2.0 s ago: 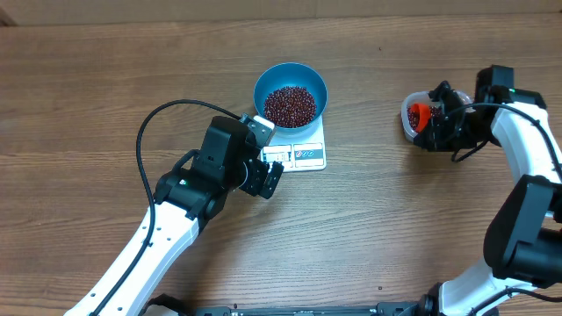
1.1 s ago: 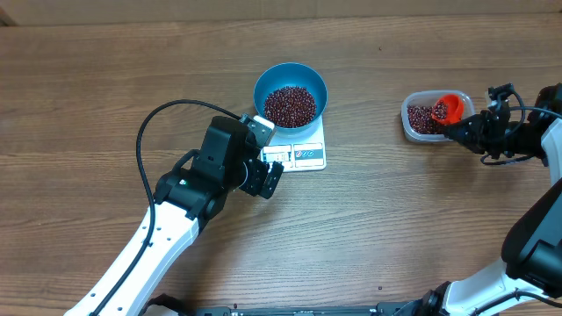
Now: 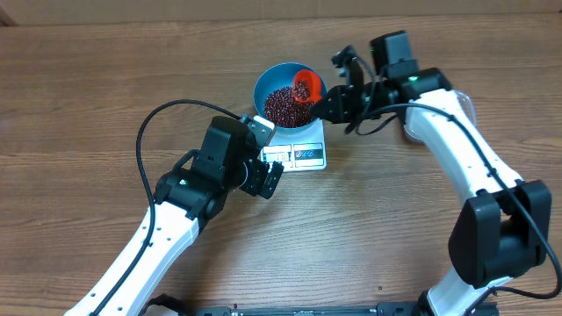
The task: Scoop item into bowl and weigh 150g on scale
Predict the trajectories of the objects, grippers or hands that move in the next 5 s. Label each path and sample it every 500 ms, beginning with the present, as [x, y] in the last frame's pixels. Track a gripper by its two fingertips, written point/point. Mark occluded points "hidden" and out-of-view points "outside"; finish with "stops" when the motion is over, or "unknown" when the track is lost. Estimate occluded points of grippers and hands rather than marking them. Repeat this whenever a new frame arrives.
orange measuring scoop: [308, 89] [303, 88] [299, 88] hidden hidden [443, 66] [449, 91] [452, 97] [454, 104] [455, 105] [449, 110]
robot's right gripper: [312, 113]/[312, 113] [305, 109]/[305, 109] [308, 105]/[308, 105] [311, 103]/[311, 103] [343, 92]/[343, 92] [457, 100]/[457, 100] [450, 121]/[450, 121] [452, 122]/[452, 122] [461, 134]/[461, 134] [464, 132]/[464, 132] [460, 140]/[460, 140]

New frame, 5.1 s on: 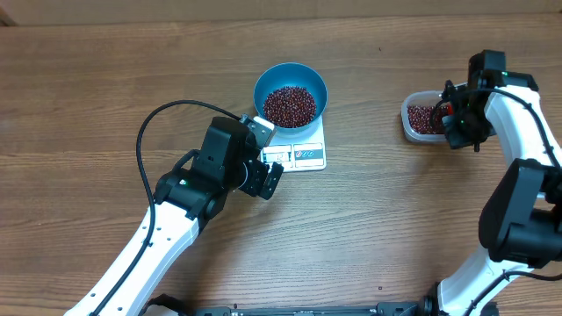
orange measuring scoop: [448, 111] [435, 114] [427, 117] [429, 117] [440, 117] [447, 112] [425, 99] [371, 90] [317, 82] hidden hidden
robot's right gripper: [458, 142]/[458, 142] [440, 145]/[440, 145] [421, 145]/[421, 145] [431, 141]/[431, 141] [437, 134]/[437, 134] [445, 136]/[445, 136] [424, 122]/[424, 122] [371, 105]/[371, 105] [322, 106]/[322, 106] [303, 115]/[303, 115] [307, 112]/[307, 112]

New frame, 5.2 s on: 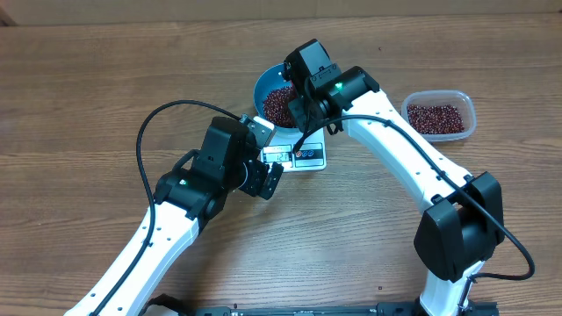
orange measuring scoop: hidden hidden hidden hidden [407, 63] [454, 91] [440, 106] [429, 113] [425, 114] [420, 116] [434, 113]
robot's right gripper: [308, 110]/[308, 110] [308, 107]/[308, 107] [307, 98]/[307, 98] [310, 94]/[310, 94] [432, 90]/[432, 90] [451, 125]/[451, 125] [438, 137]/[438, 137] [430, 138]/[430, 138] [415, 139]/[415, 139] [418, 140]/[418, 140] [433, 134]/[433, 134]

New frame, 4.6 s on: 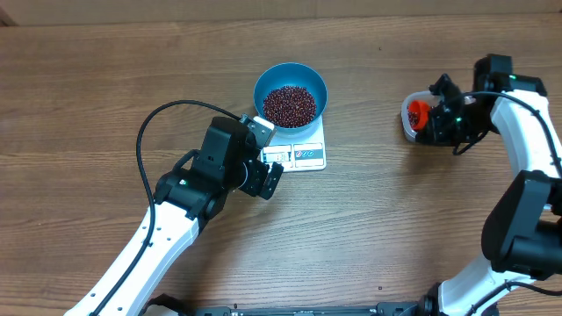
orange measuring scoop: [419, 116] [433, 111] [417, 99] [352, 77] [313, 78] hidden [342, 65] [441, 70] [448, 103] [435, 115] [428, 116]
robot's right gripper: [419, 139]/[419, 139] [436, 133]/[436, 133] [423, 115]/[423, 115] [350, 104]/[350, 104] [318, 103]/[318, 103] [323, 96]/[323, 96] [354, 82]/[354, 82] [449, 105]/[449, 105] [445, 129]/[445, 129] [436, 140]/[436, 140] [426, 144]/[426, 144]

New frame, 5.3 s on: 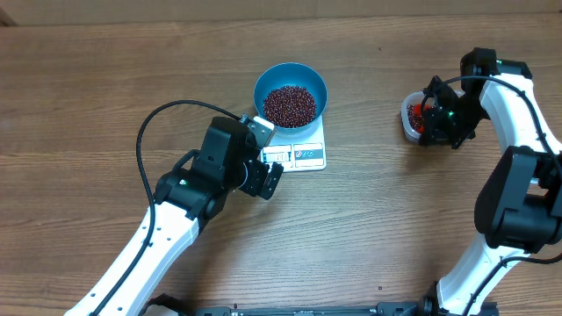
orange measuring scoop: [422, 116] [438, 114] [440, 111] [437, 95] [364, 74] [316, 79] [308, 82] [309, 81] [306, 83] [301, 86] [300, 87]
robot's right gripper: [421, 143]/[421, 143] [438, 136]/[438, 136] [438, 134]/[438, 134] [431, 119]/[431, 119] [365, 102]/[365, 102] [319, 106]/[319, 106] [313, 108]/[313, 108] [313, 109]/[313, 109] [316, 107]/[316, 107] [312, 110]/[312, 110] [309, 112]/[309, 112]

